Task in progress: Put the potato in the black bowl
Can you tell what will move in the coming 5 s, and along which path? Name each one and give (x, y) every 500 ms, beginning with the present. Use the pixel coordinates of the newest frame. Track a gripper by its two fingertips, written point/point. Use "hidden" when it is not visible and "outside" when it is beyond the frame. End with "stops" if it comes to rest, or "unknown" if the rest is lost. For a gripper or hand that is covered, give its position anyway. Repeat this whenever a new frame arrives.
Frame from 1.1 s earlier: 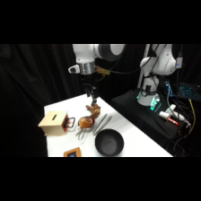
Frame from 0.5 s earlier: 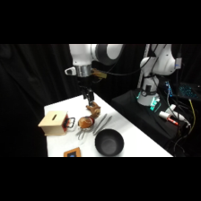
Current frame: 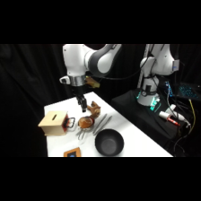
brown plush potato: (86, 122) (86, 122) (86, 123) (86, 123) (86, 123) (87, 121) (88, 118) (98, 123) (106, 133) (109, 139) (108, 143)
black robot gripper: (84, 111)/(80, 104) (84, 119)/(82, 111) (86, 124)/(84, 116) (86, 125)/(85, 119) (86, 123)/(85, 120) (87, 120)/(86, 118) (90, 117)/(88, 115) (101, 123)/(98, 120) (111, 133)/(107, 130) (115, 137)/(107, 131) (116, 139)/(103, 129)

